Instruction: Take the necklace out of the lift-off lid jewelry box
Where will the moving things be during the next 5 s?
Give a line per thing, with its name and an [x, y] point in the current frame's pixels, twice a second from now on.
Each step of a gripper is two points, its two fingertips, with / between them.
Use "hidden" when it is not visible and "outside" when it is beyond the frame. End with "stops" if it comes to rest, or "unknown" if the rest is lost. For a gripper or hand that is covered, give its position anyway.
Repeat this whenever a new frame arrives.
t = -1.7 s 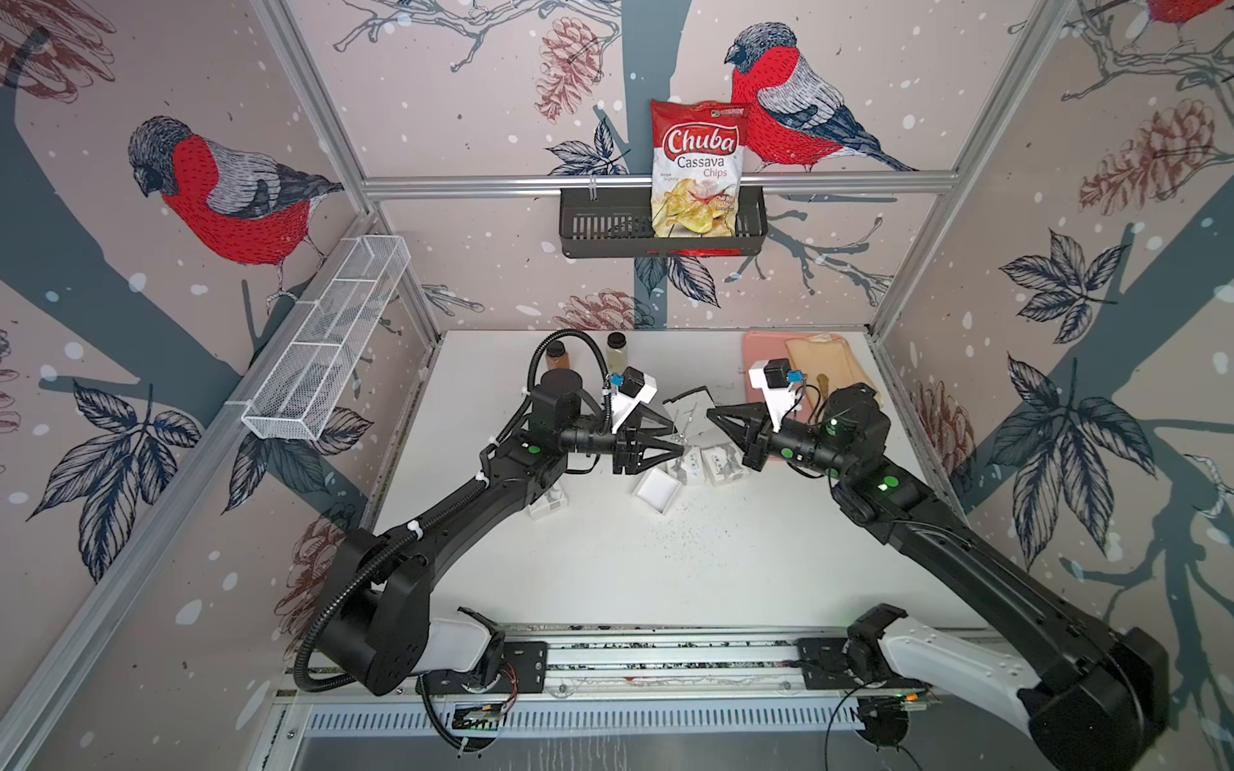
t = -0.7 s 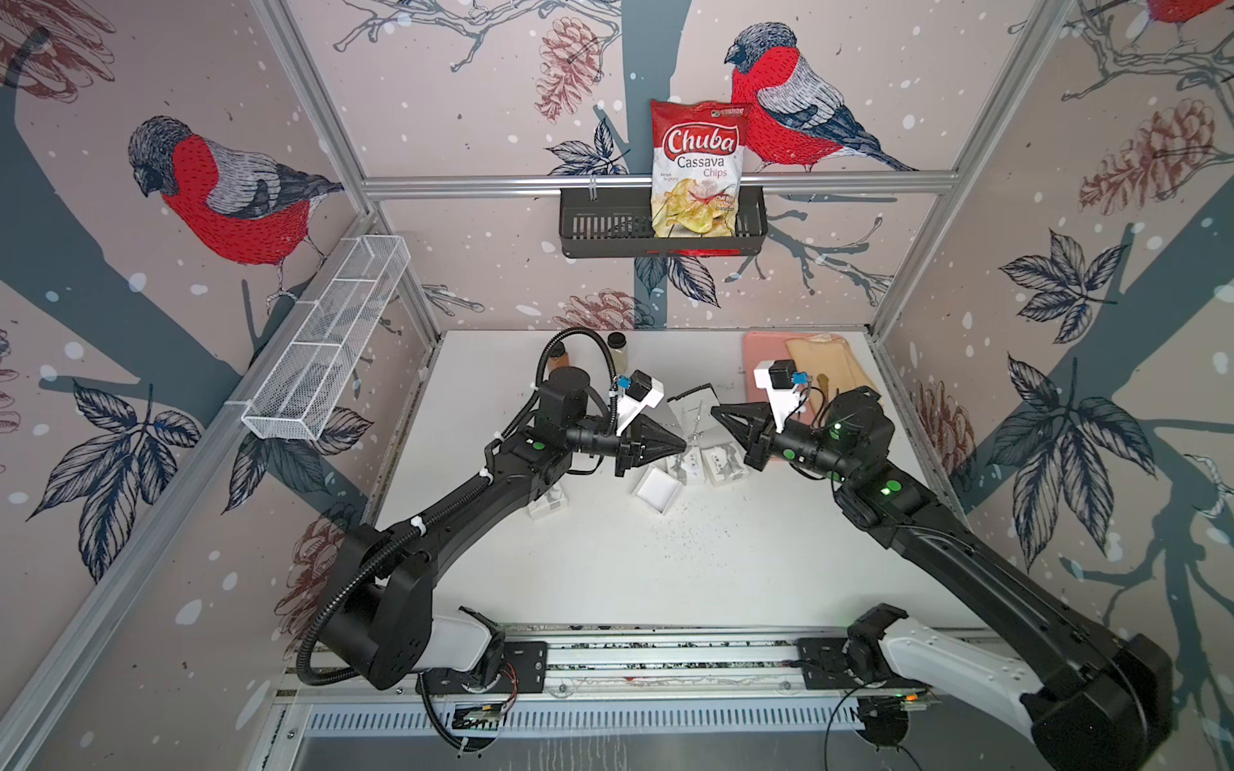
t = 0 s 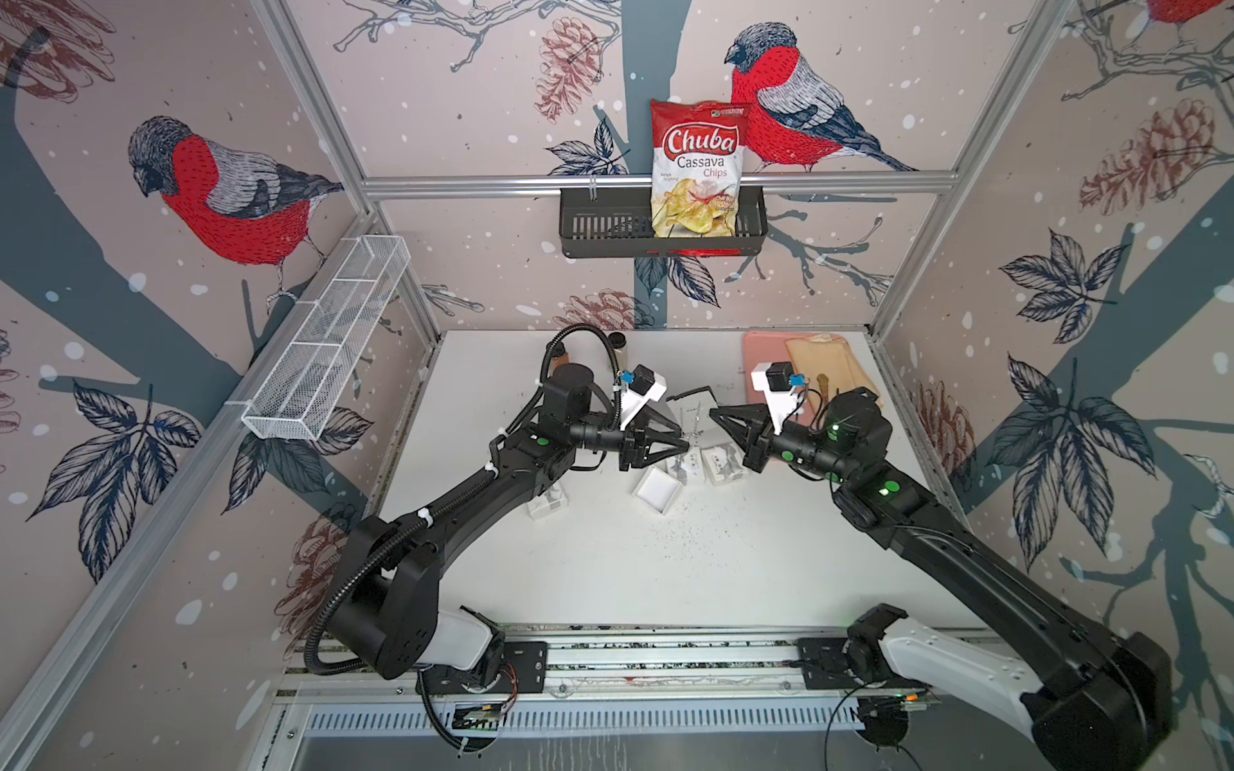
grey foam insert pad: [696, 418] [693, 422] [696, 420] [703, 414] [710, 411] [713, 407] [717, 404] [725, 401] [722, 414] [705, 448] [681, 470]
thin silver necklace: [694, 416] [693, 420] [695, 418] [702, 412] [708, 409] [713, 405] [715, 402] [720, 399] [710, 399] [677, 397] [630, 416]
robot's left gripper: [684, 432]/[687, 447] [686, 434]/[689, 449] [695, 433]/[697, 454] [701, 435]/[702, 447] [704, 424]/[706, 436] [707, 415]/[710, 427] [711, 415]/[712, 421] [712, 419]/[713, 421] [712, 412]/[713, 414] [676, 362]/[677, 363] [620, 363]/[621, 364]
robot's right gripper: [711, 412]/[711, 411] [708, 417]/[708, 416] [705, 412]/[706, 412] [721, 405]/[721, 404] [728, 402]/[728, 401] [731, 400]/[731, 400] [732, 398]/[733, 397] [743, 395]/[744, 395] [738, 400]/[739, 400] [722, 443]/[723, 442] [699, 476]/[699, 475]

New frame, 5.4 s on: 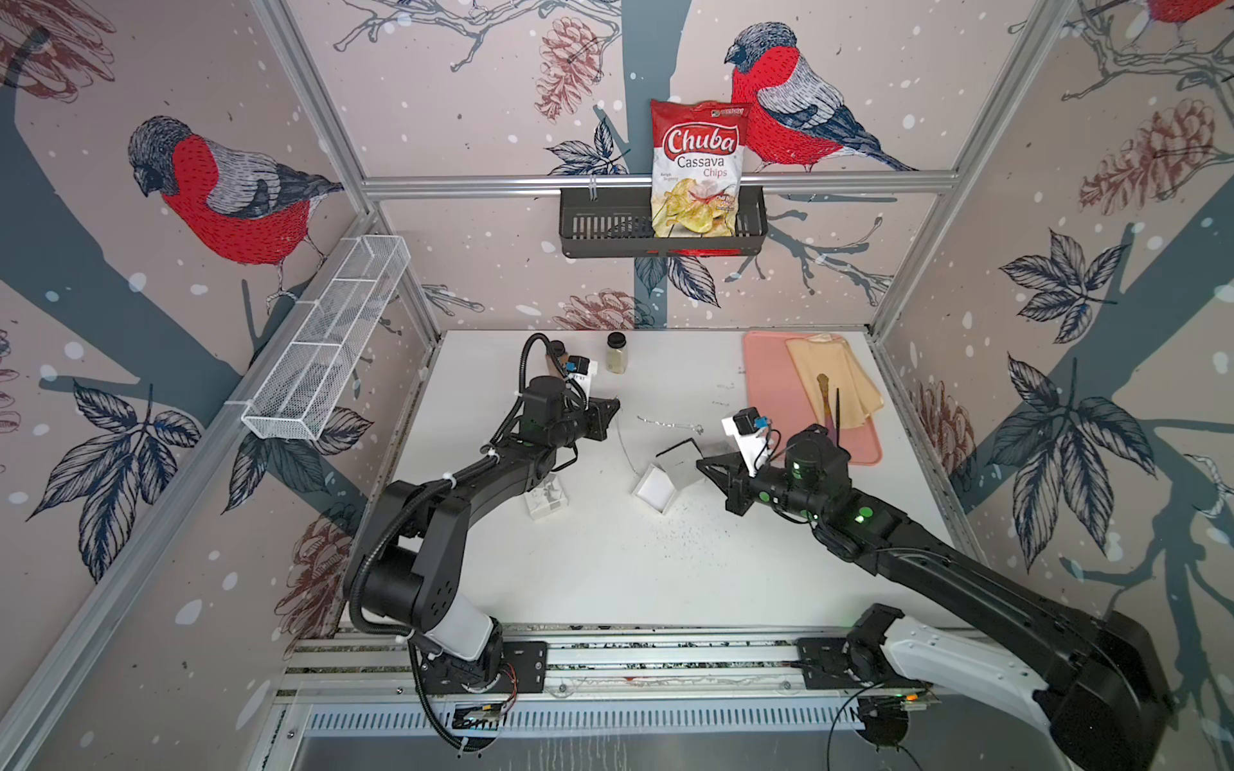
grey foam insert pad: [681, 463] [677, 468] [661, 476] [656, 490] [656, 480] [650, 480] [648, 479] [638, 484] stops
thin silver necklace: [625, 443] [627, 424] [621, 420] stops
white jewelry box base: [657, 490] [657, 490] [657, 490] [656, 492] [654, 486] [650, 484] [648, 484] [638, 488] stops
robot's left gripper: [617, 403]/[619, 404] [620, 405]/[621, 405] [600, 406]/[624, 409] [559, 403]/[588, 404] [564, 416]/[591, 418] [583, 436]/[604, 440] [602, 454]/[619, 458] [611, 469]/[627, 473] [603, 457]/[620, 462] stops
robot's right gripper: [698, 463]/[698, 463] [693, 467]/[694, 467] [668, 469]/[669, 469] [670, 485]/[671, 484] [666, 474]/[666, 474] [660, 471]/[661, 470] [661, 470]/[661, 470] [652, 477]/[653, 476] [647, 486]/[648, 485] [641, 486]/[652, 479] [639, 470]/[643, 467]

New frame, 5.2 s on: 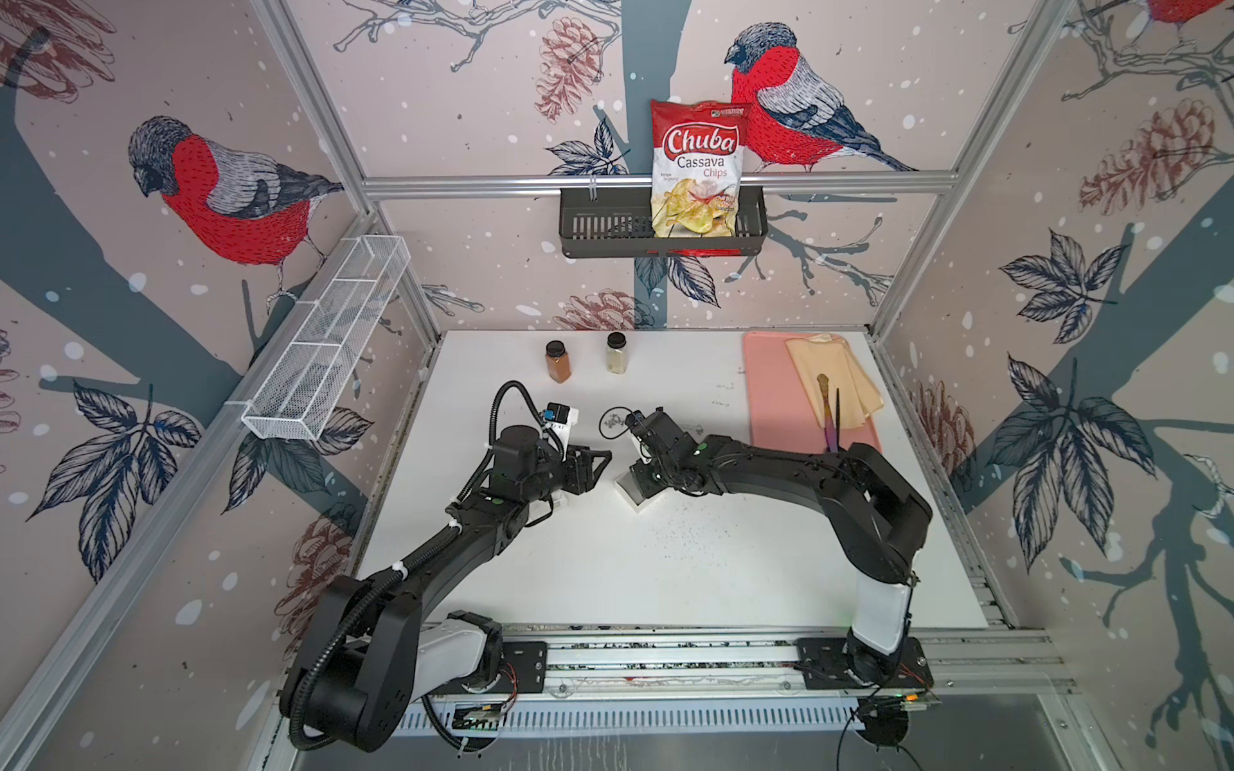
white box lid with bow: hidden hidden [683, 465] [683, 465] [683, 465] [683, 465] [681, 465] [670, 470] [657, 477] [644, 484] [641, 484]
robot's left gripper: [590, 450]/[611, 455] [575, 437]/[598, 442] [571, 435]/[598, 441] [567, 429]/[596, 436] [567, 429]/[596, 436] [567, 428]/[596, 435] [568, 428]/[597, 435] [569, 429]/[597, 436] [567, 429]/[596, 435] [549, 428]/[580, 429] [541, 432]/[573, 432]
robot's right gripper: [639, 472]/[641, 471] [640, 479]/[643, 478] [650, 455]/[673, 444] [660, 450]/[695, 445] [674, 465]/[712, 464] [661, 456]/[701, 454] [665, 462]/[706, 459] [667, 463]/[701, 459] [651, 463]/[682, 451] [627, 490]/[652, 467] [626, 489]/[650, 465]

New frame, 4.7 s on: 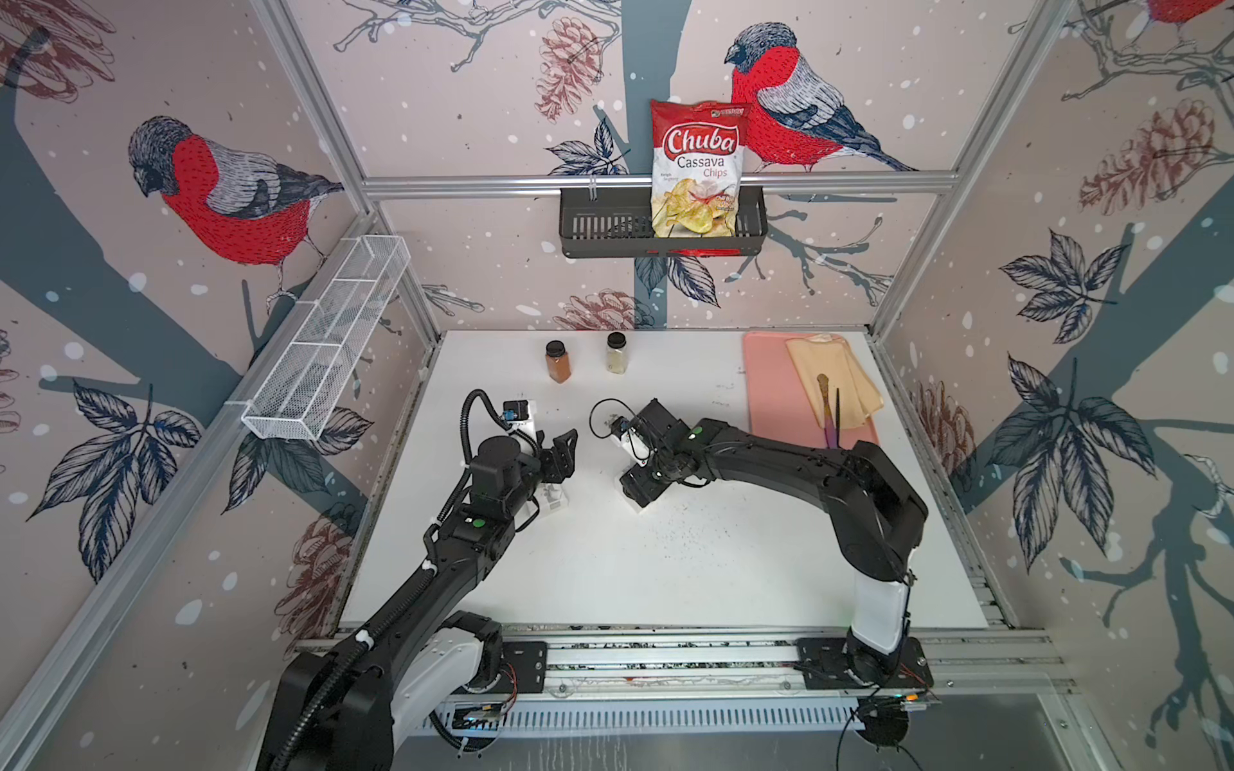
white jewelry box base: [640, 486] [640, 486] [640, 486] [640, 486] [640, 486] [640, 486] [639, 487] [641, 488] [666, 481] [686, 476] [686, 476]
white box lid with bow: [642, 484] [641, 484] [640, 484] [640, 484] [640, 484] [640, 484] [639, 485] [641, 486] [666, 480] [686, 474] [686, 474]
robot's left gripper: [543, 432]/[575, 432] [541, 433]/[573, 432] [542, 434]/[574, 434] [550, 459]/[577, 459] [589, 495]/[597, 497] [595, 466]/[605, 468] [555, 445]/[569, 445] [525, 447]/[542, 444] [524, 449]/[540, 446] [525, 449]/[545, 446] [504, 496]/[535, 481]
robot's right gripper: [626, 492]/[651, 468] [626, 488]/[652, 465] [626, 489]/[652, 467] [625, 489]/[652, 468] [625, 490]/[652, 469] [629, 480]/[649, 465] [627, 483]/[644, 471] [622, 491]/[657, 462] [642, 483]/[671, 466] [669, 468]/[707, 453] [648, 458]/[682, 442]

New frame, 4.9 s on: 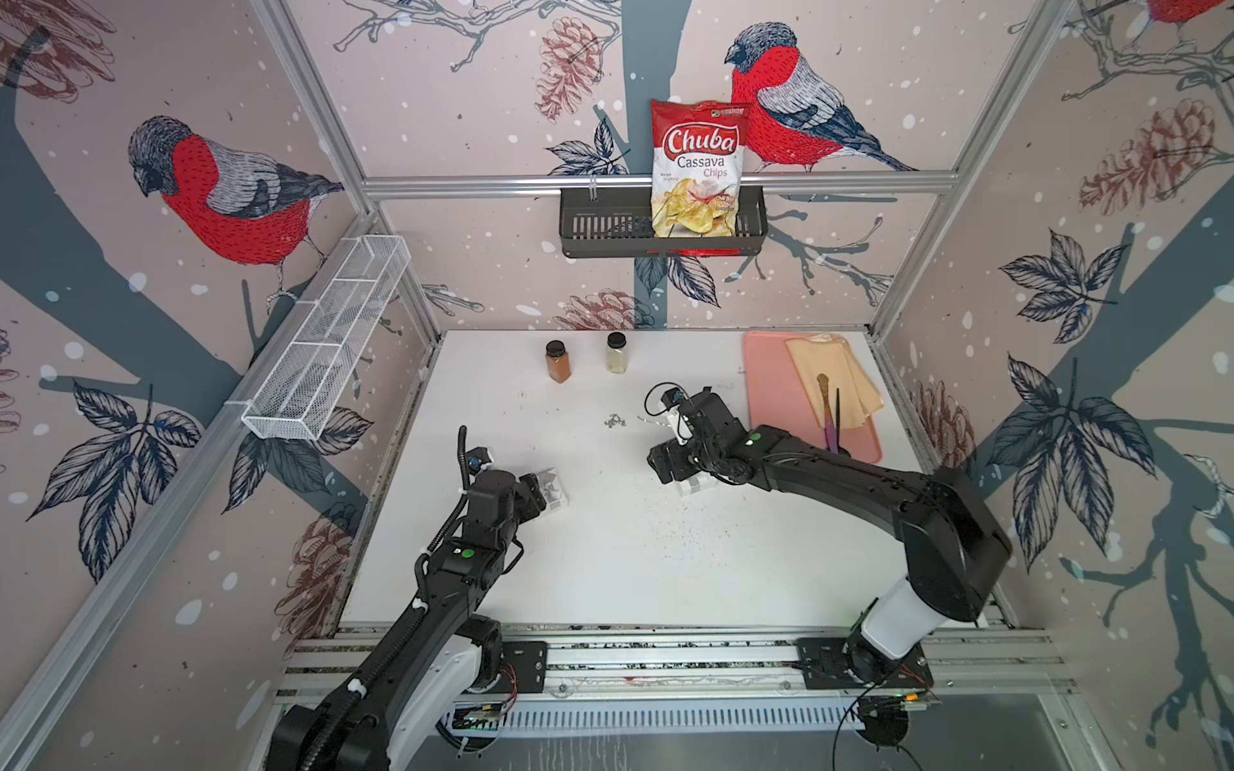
closed white gift box with bow: [546, 492] [548, 492] [550, 492] [556, 493] [605, 490] [625, 487] [622, 486] [619, 486] hidden hidden hidden
robot's left gripper: [503, 491]/[534, 477] [531, 484]/[558, 474] [533, 467]/[563, 458] [523, 491]/[566, 479] [585, 484]/[621, 479] [563, 443]/[599, 432] [524, 444]/[564, 433] [530, 450]/[568, 441] [516, 456]/[553, 445] [524, 462]/[559, 452] [576, 445]/[597, 448]
robot's right gripper: [650, 460]/[685, 443] [652, 464]/[684, 448] [654, 466]/[686, 450] [653, 467]/[685, 450] [657, 467]/[689, 451] [644, 464]/[679, 455] [609, 481]/[651, 479] [597, 482]/[640, 479] [601, 486]/[641, 479] [613, 488]/[647, 479] [635, 448]/[661, 441]

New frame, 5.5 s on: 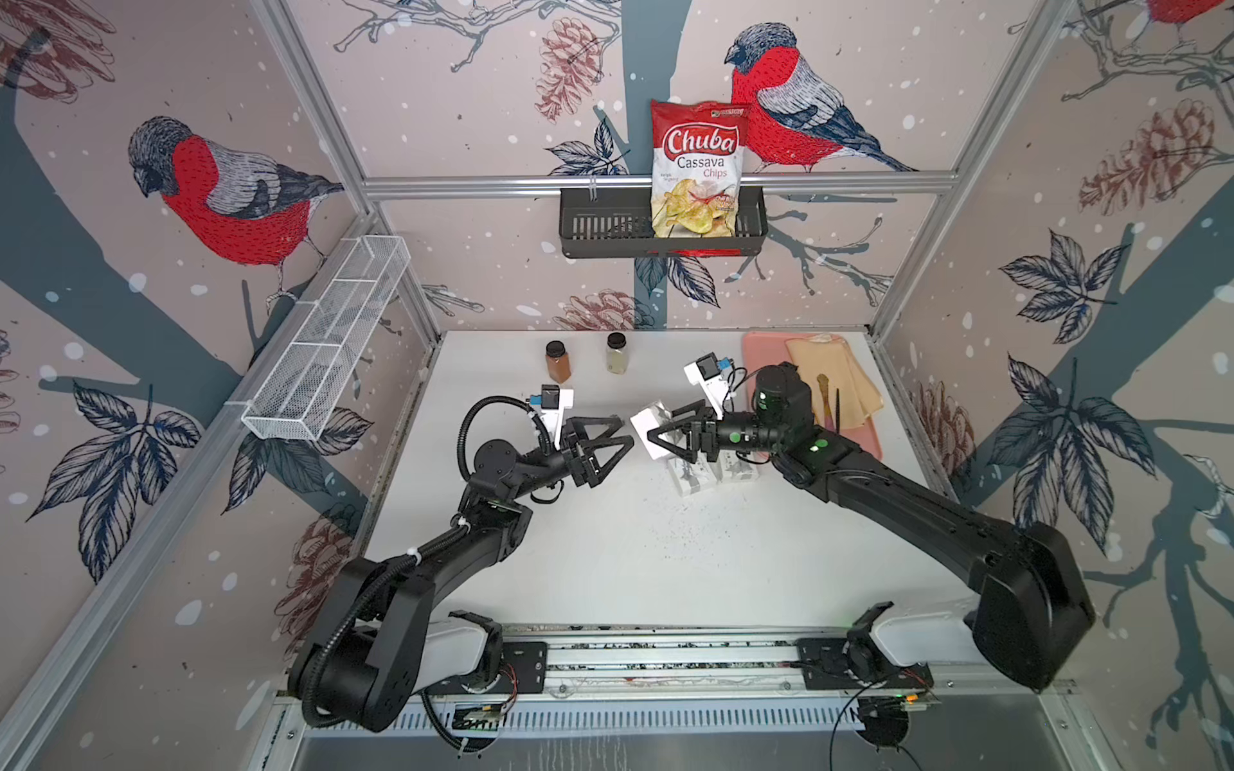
closed white gift box with bow: [654, 432] [658, 433] [662, 432] [663, 433] [665, 434] [671, 434] stops
robot's left gripper: [620, 422]/[632, 440] [641, 425]/[642, 442] [650, 422]/[653, 452] [652, 424]/[656, 451] [657, 426]/[659, 453] [656, 426]/[659, 450] [657, 422]/[661, 448] [666, 430]/[667, 458] stops
robot's right gripper: [649, 434]/[660, 420] [655, 442]/[658, 424] [658, 440]/[659, 423] [662, 442]/[661, 424] [661, 444]/[660, 426] [666, 443]/[666, 424] [671, 444]/[671, 425] [670, 442]/[668, 425] [668, 443]/[667, 425] [676, 439]/[675, 420] [688, 436]/[687, 419]

